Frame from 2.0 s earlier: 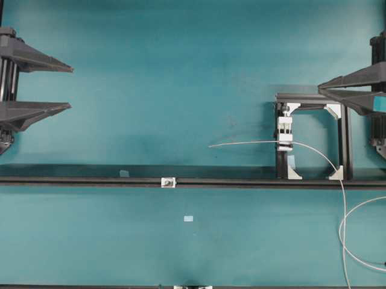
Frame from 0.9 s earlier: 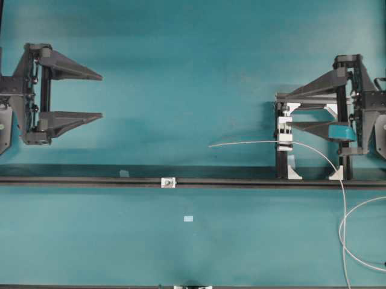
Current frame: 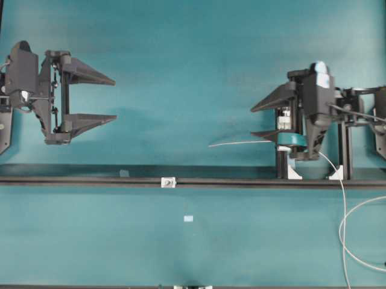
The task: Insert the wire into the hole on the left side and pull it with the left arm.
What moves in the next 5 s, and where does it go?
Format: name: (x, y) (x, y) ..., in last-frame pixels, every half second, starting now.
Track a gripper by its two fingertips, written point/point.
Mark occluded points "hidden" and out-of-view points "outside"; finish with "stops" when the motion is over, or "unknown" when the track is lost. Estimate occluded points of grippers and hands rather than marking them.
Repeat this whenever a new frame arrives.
thin white wire: (344, 194) (344, 194) (344, 194) (344, 194) (344, 193) (344, 193) (344, 193) (335, 190) (337, 192) (338, 195) (340, 199)
robot's left gripper: (115, 83)/(116, 122) (115, 79)/(117, 118) (114, 75)/(117, 114) (113, 74)/(117, 112) (113, 74)/(116, 112) (113, 74)/(116, 112) (113, 74)/(116, 112) (113, 74)/(116, 112) (114, 73)/(118, 111) (115, 81)/(116, 121) (113, 103)/(108, 143)
robot's right gripper: (256, 138)/(257, 109) (245, 140)/(248, 113) (241, 143)/(245, 117) (238, 147)/(243, 122) (237, 142)/(240, 126) (239, 135)/(239, 133) (238, 136)/(238, 134) (239, 127)/(240, 125) (248, 123)/(248, 121) (255, 133)/(255, 130) (256, 149)/(256, 147)

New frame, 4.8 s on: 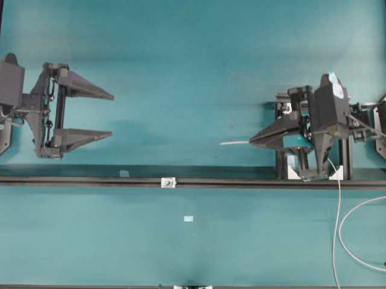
thin white wire: (340, 196) (342, 203) (339, 206) (334, 206) (331, 204) (329, 202) (327, 200) (324, 199) (320, 198) (319, 198) (317, 200)
robot's left gripper: (113, 96)/(111, 136) (109, 109)/(103, 150) (120, 122)/(112, 162) (141, 144)/(132, 182) (141, 150)/(132, 187) (143, 150)/(134, 188) (145, 151)/(136, 189) stops
robot's right gripper: (257, 144)/(257, 141) (253, 155)/(253, 153) (240, 175)/(240, 173) (230, 181)/(230, 179) (223, 186)/(223, 183) (222, 186)/(222, 184) (218, 188)/(219, 186) (213, 188)/(213, 186) (210, 186)/(210, 183) (207, 185)/(207, 183) (205, 186)/(205, 184)

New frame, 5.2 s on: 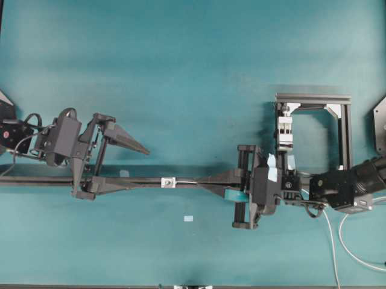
thin white wire: (316, 200) (314, 201) (311, 206) (307, 210) (303, 214) (302, 215) (302, 215) (301, 215) (301, 215) (293, 218) (282, 221)
robot's left gripper: (148, 152)/(138, 189) (148, 152)/(138, 189) (151, 154)/(142, 191) (153, 156)/(145, 192) (157, 161)/(150, 196) (161, 164)/(155, 200) (159, 177)/(157, 189) (158, 184)/(158, 184) (158, 184)/(158, 184) (152, 185)/(152, 185) (133, 183)/(133, 183)
robot's right gripper: (203, 186)/(203, 184) (200, 185)/(201, 183) (195, 185)/(195, 182) (189, 184)/(189, 182) (183, 185)/(184, 182) (183, 184)/(183, 182) (183, 184)/(183, 182) (183, 185)/(183, 182) (182, 184)/(183, 181) (187, 189)/(191, 160) (191, 187)/(195, 158)

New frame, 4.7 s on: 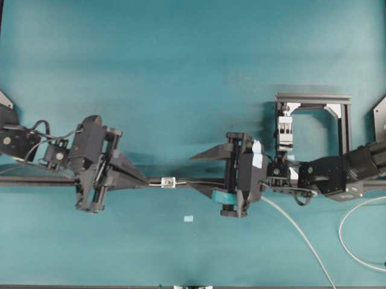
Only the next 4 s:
thin white wire: (289, 219) (276, 223) (266, 226) (267, 222) (266, 222) (265, 224) stops
robot's left gripper: (146, 185)/(146, 185) (124, 180)/(124, 180) (108, 176)/(108, 176) (107, 165)/(104, 186) (109, 154)/(104, 191) (112, 139)/(107, 176) (111, 121)/(107, 160) stops
robot's right gripper: (190, 188)/(194, 159) (191, 187)/(195, 158) (191, 188)/(195, 159) (191, 188)/(195, 159) (193, 187)/(197, 157) (198, 173)/(202, 143) (199, 160)/(205, 131) stops

